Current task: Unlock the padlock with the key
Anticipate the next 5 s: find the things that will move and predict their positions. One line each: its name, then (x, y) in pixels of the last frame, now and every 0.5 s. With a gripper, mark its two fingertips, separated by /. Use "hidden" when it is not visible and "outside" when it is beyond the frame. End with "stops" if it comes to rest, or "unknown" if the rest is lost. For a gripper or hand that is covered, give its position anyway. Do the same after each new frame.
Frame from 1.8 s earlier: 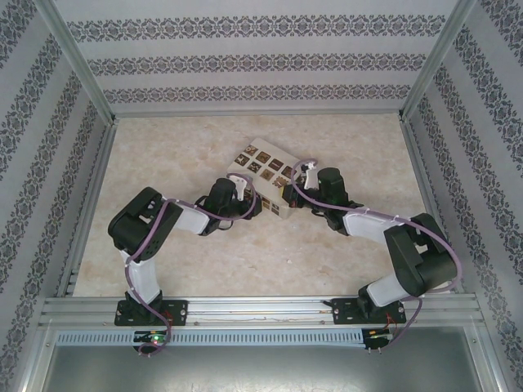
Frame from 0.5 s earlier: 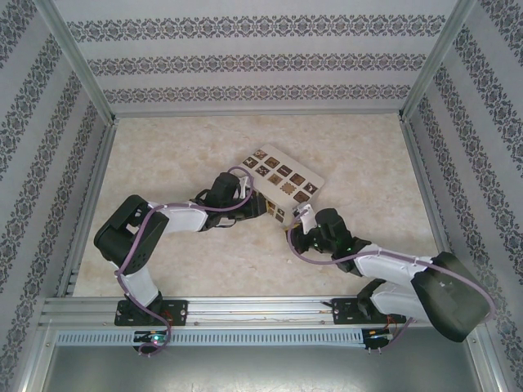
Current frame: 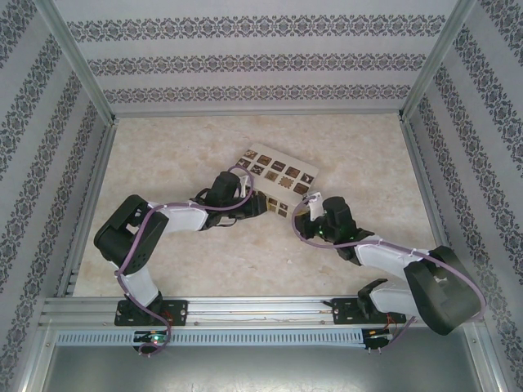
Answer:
beige box with brown picture squares: (277, 180) (278, 177) (277, 176) (278, 176) (278, 175) (277, 175) (276, 174) (275, 173) (273, 171) (270, 169) (267, 167)
robot's left gripper: (264, 208)/(268, 207) (267, 206)/(270, 205) (267, 206)/(271, 204) (268, 206)/(271, 204) (268, 206)/(271, 204) (268, 206)/(271, 204) (268, 205)/(271, 203) (267, 204)/(271, 202) (268, 203)/(271, 201) (267, 200)/(271, 198) (265, 195)/(269, 193)
robot's right gripper: (294, 217)/(294, 217) (284, 227)/(284, 227) (280, 222)/(280, 222) (277, 215)/(277, 215) (278, 213)/(278, 213) (278, 211)/(278, 211) (278, 210)/(278, 210) (278, 210)/(278, 210) (276, 208)/(276, 208) (274, 204)/(274, 204) (269, 197)/(270, 197)

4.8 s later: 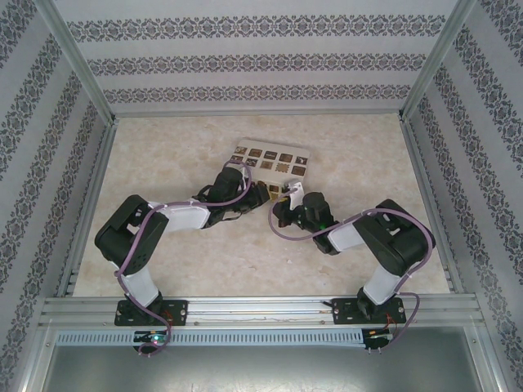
beige box with brown picture squares: (269, 168) (265, 166) (263, 165) (263, 167) (262, 169) (261, 171) stops
small blue padlock: hidden hidden hidden hidden (261, 197) (259, 199) (257, 201) stops
small silver key: hidden hidden hidden hidden (265, 203) (261, 205) (257, 207) stops
robot's left gripper: (266, 198)/(270, 196) (264, 192)/(268, 190) (265, 191)/(268, 189) (263, 201)/(271, 196) (244, 194)/(253, 188) (234, 205)/(240, 199) (240, 209)/(245, 202) (244, 208)/(248, 201) (249, 209)/(252, 202) (251, 206)/(252, 201) (252, 203)/(252, 202)
robot's right gripper: (272, 201)/(272, 201) (268, 193)/(268, 193) (269, 193)/(269, 193) (270, 200)/(270, 200) (269, 203)/(269, 203) (261, 209)/(261, 209) stops

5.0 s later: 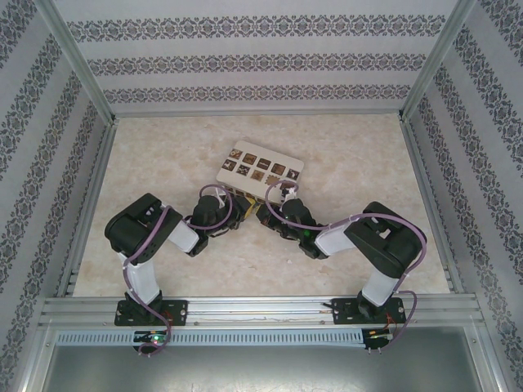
beige box with brown picture squares: (260, 174) (259, 175) (259, 176) (260, 176) (261, 176) (261, 176) (261, 176) (261, 174) (261, 174) (263, 178) (267, 183)
robot's left gripper: (252, 203)/(252, 202) (251, 201)/(251, 200) (250, 201)/(250, 200) (252, 200)/(252, 199) (253, 201)/(253, 201) (253, 202)/(253, 201) (253, 202)/(254, 201) (253, 200)/(253, 199) (253, 199)/(254, 198) (259, 208)/(260, 207) (263, 215)/(266, 209)
robot's right gripper: (257, 209)/(258, 210) (267, 207)/(275, 208) (265, 224)/(276, 208) (266, 220)/(270, 205) (262, 215)/(264, 205) (260, 212)/(261, 206) (260, 208)/(261, 204) (260, 205)/(260, 204) (259, 204)/(259, 204) (265, 213)/(265, 213) (271, 220)/(271, 220)

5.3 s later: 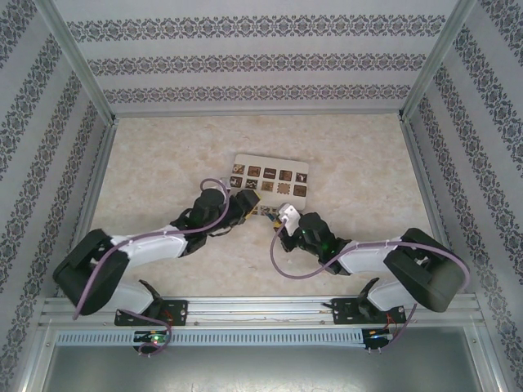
beige box with brown picture squares: (268, 185) (275, 185) (278, 184) (279, 182) (279, 182) (275, 181) (269, 179) (263, 177) stops
small blue padlock: (270, 216) (284, 212) (284, 215) (280, 214) (276, 212) (275, 210) (275, 207) stops
small silver key: (275, 221) (288, 218) (288, 222) (277, 221) (271, 215) (270, 213) stops
robot's left gripper: (254, 205)/(260, 197) (233, 185)/(244, 180) (220, 182)/(235, 176) (213, 182)/(230, 176) (206, 182)/(226, 174) (221, 188)/(238, 179) (234, 192)/(248, 185) (231, 200)/(242, 194) (228, 203)/(241, 195) (239, 182)/(249, 178) (253, 183)/(261, 180)
robot's right gripper: (276, 224)/(276, 224) (288, 219)/(288, 219) (288, 224)/(288, 224) (289, 222)/(292, 223) (292, 214)/(301, 216) (289, 204)/(305, 210) (288, 196)/(303, 202) (279, 186)/(295, 188) (283, 192)/(298, 192) (281, 195)/(294, 196) (278, 200)/(291, 201)

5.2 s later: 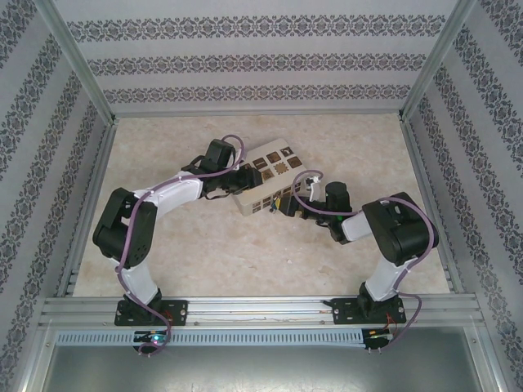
robot's right gripper: (277, 201)/(290, 202) (274, 202)/(285, 202) (271, 198)/(279, 196) (270, 197)/(277, 196) (271, 198)/(276, 198) (273, 201)/(275, 201) (273, 201)/(275, 201) (274, 207)/(280, 206) (271, 206)/(277, 204) stops

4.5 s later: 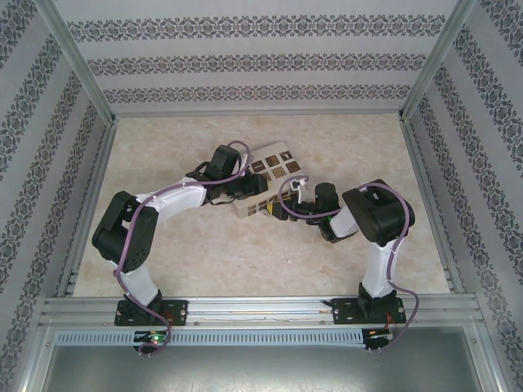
beige box with brown picture squares: (264, 179) (263, 179) (262, 179) (260, 180) (257, 182) (254, 182) (252, 183) stops
small blue padlock: (270, 209) (271, 209) (271, 209) (272, 207) (273, 203) (281, 203) (290, 203) (297, 218) (302, 244) (305, 255) (304, 255)
small silver key: (267, 214) (268, 214) (268, 215) (268, 213) (269, 208) (277, 208) (286, 209) (295, 226) (301, 253) (304, 263) (303, 262)
robot's left gripper: (260, 191)/(268, 189) (260, 191)/(268, 189) (260, 192)/(268, 190) (262, 197)/(269, 194) (265, 201)/(272, 197) (265, 201)/(273, 197) (246, 191)/(258, 187) (204, 185)/(220, 180) (185, 185)/(207, 182) (172, 184)/(197, 184) (168, 182)/(195, 184)
robot's right gripper: (268, 205)/(275, 203) (270, 204)/(273, 203) (273, 203)/(273, 203) (275, 204)/(275, 204) (278, 198)/(278, 198) (282, 196)/(282, 196) (294, 188)/(294, 188) (299, 209)/(299, 209) (304, 245)/(304, 245) (306, 249)/(306, 249) (303, 249)/(303, 249)

